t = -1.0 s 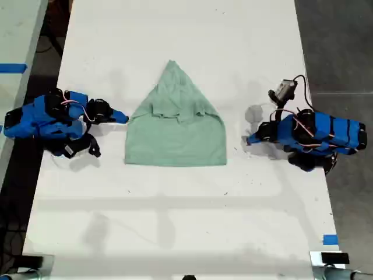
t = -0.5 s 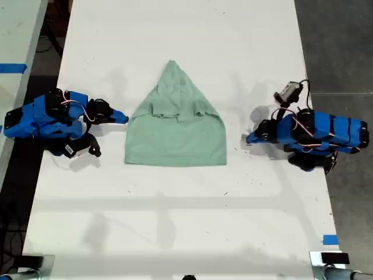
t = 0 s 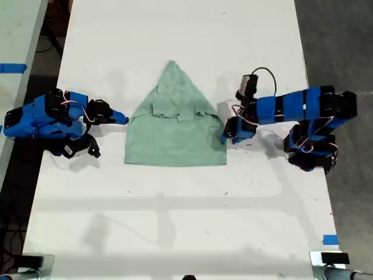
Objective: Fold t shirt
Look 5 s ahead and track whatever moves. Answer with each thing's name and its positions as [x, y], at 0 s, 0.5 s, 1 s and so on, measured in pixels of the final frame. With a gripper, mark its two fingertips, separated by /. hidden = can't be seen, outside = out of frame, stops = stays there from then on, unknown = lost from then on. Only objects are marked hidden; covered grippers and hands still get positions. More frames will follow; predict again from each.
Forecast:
robot's right gripper: [230, 139]/[237, 141] [225, 140]/[226, 140] [190, 132]/[191, 132] [187, 137]/[197, 137] [224, 127]/[225, 127] [245, 138]/[245, 138] [244, 135]/[244, 135] stops

